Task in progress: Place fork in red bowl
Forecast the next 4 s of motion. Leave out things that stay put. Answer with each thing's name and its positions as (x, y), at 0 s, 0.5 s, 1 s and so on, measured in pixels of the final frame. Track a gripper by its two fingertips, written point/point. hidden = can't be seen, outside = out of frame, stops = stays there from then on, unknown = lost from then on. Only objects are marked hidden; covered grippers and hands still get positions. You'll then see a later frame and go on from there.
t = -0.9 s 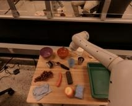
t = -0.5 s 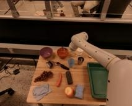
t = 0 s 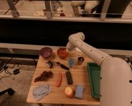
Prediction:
dark fork: (65, 51) (64, 51) (64, 51) (65, 51) (65, 52) (66, 53) stops
robot's right gripper: (67, 52)/(68, 49) (65, 52)/(66, 49) (65, 52)/(65, 49) (64, 52)/(65, 49) (64, 55)/(66, 47) stops

